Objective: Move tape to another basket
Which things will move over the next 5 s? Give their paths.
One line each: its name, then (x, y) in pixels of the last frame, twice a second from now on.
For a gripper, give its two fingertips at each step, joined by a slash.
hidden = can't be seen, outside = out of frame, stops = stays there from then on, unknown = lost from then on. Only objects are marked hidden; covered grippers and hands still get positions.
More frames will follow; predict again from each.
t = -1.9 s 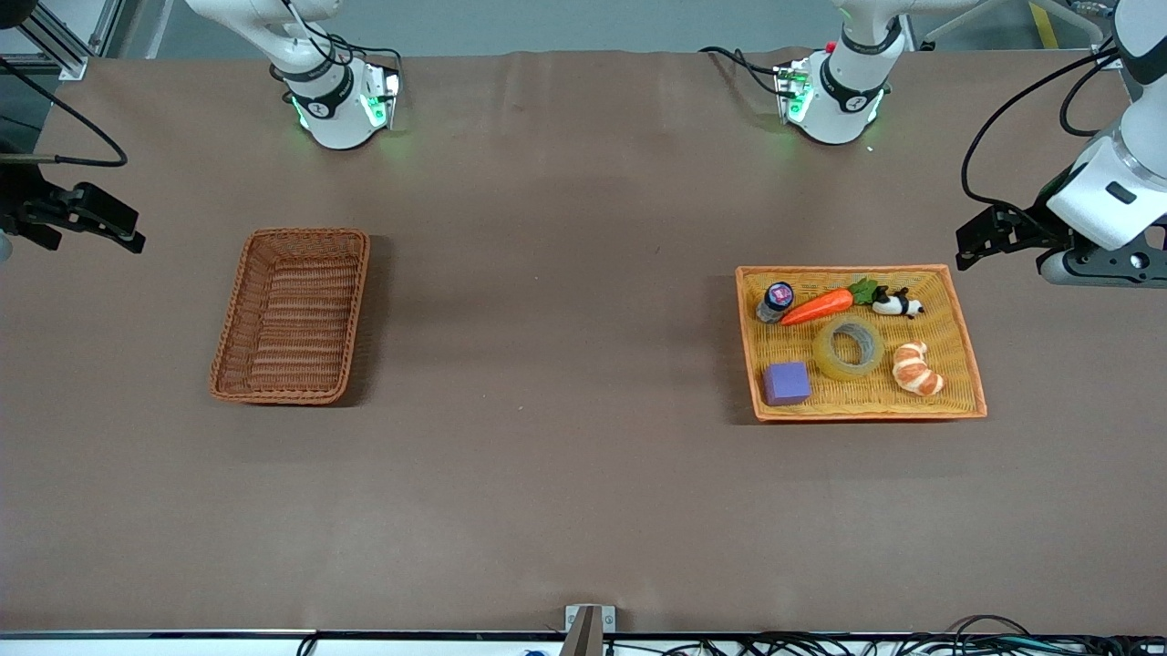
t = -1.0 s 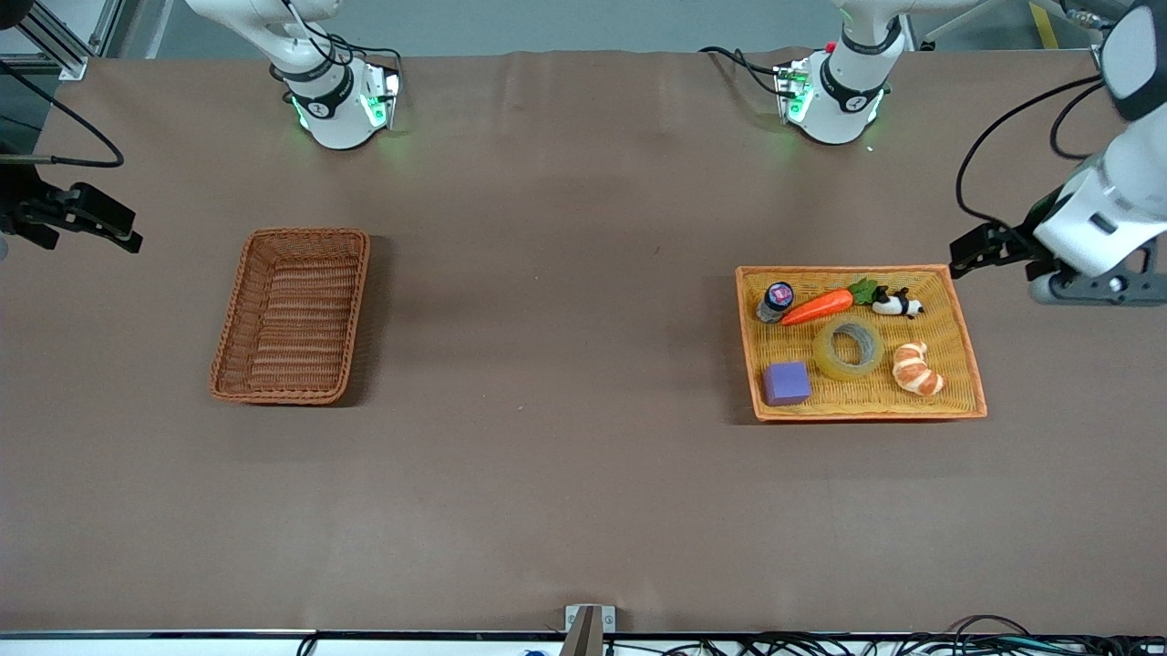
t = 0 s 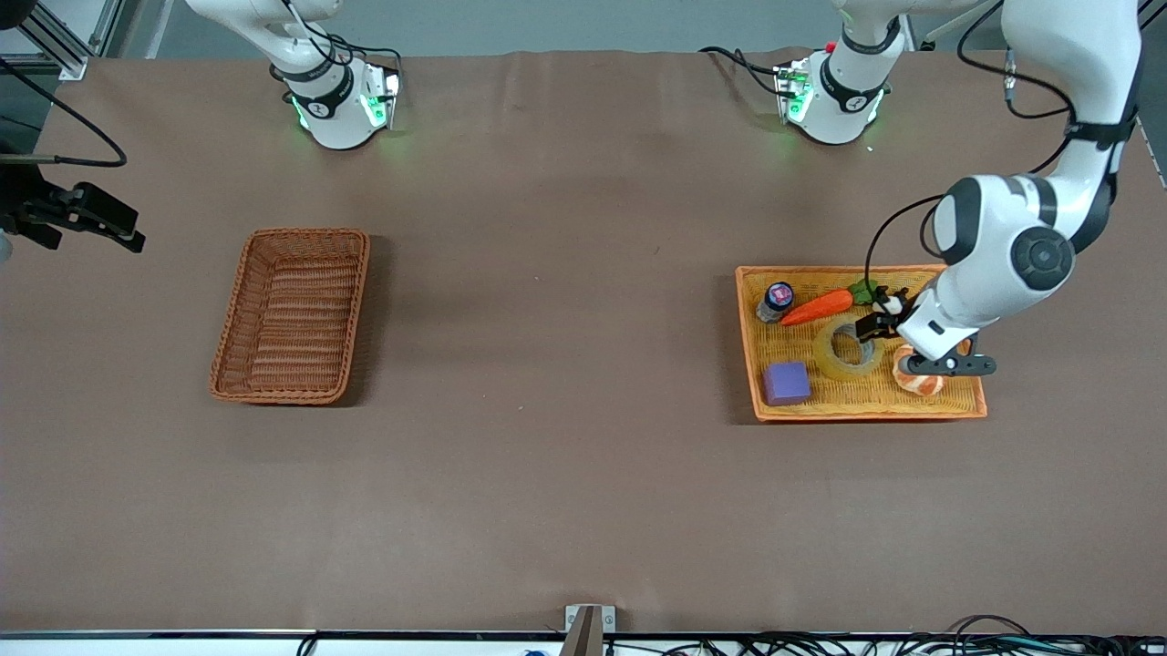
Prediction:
yellow tape roll: (846, 348) (846, 348) (851, 350) (868, 345) (732, 340) (599, 337) (525, 330) (520, 338) stops
robot's left gripper: (863, 339)/(914, 339) (847, 351)/(891, 350) (868, 351)/(878, 351) (887, 349)/(900, 349) (759, 345)/(772, 345) (616, 338)/(628, 337) (541, 330)/(552, 330) (529, 333)/(551, 334) (553, 336)/(607, 334) (684, 350)/(748, 344) (845, 310)/(916, 311)
robot's right gripper: (61, 241)/(137, 245) (61, 241)/(137, 245) (61, 241)/(138, 245) (61, 241)/(137, 245) (63, 242)/(139, 246) (66, 244)/(141, 247) (86, 254)/(158, 258) (140, 283)/(207, 283) (268, 314)/(328, 305) (400, 328)/(452, 327) (461, 333)/(507, 335)

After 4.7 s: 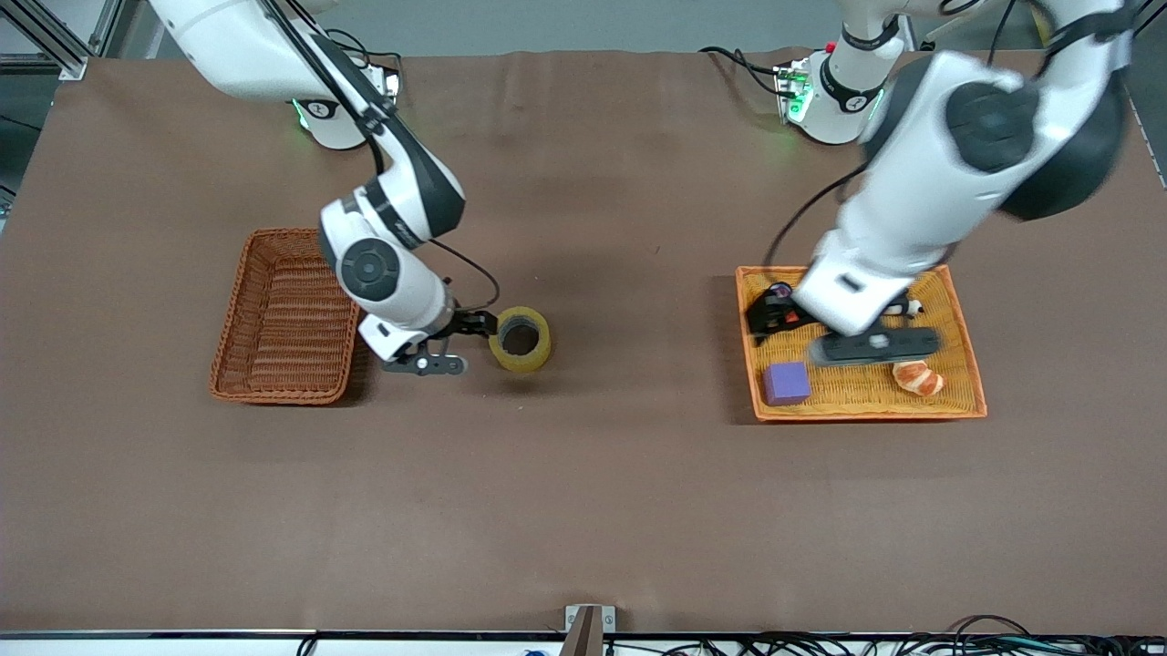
yellow tape roll: (520, 339) (520, 339) (504, 339) (459, 340) (411, 336) (360, 328) (310, 321) (289, 318) stops
robot's left gripper: (760, 340)/(826, 336) (903, 275)/(975, 273) (961, 254)/(1035, 253) (959, 247)/(1031, 246) (958, 260)/(1029, 259) (966, 264)/(1039, 265) (969, 268)/(1043, 268) (983, 270)/(1057, 268) (1003, 272)/(1076, 268) stops
robot's right gripper: (436, 331)/(485, 333) (468, 337)/(514, 339) (488, 336)/(510, 336) (469, 340)/(480, 342) (311, 331)/(324, 330) (236, 309)/(248, 308) (250, 310)/(261, 308) (248, 325)/(274, 323) (165, 344)/(223, 338) (69, 299)/(140, 294) (47, 253)/(124, 250)

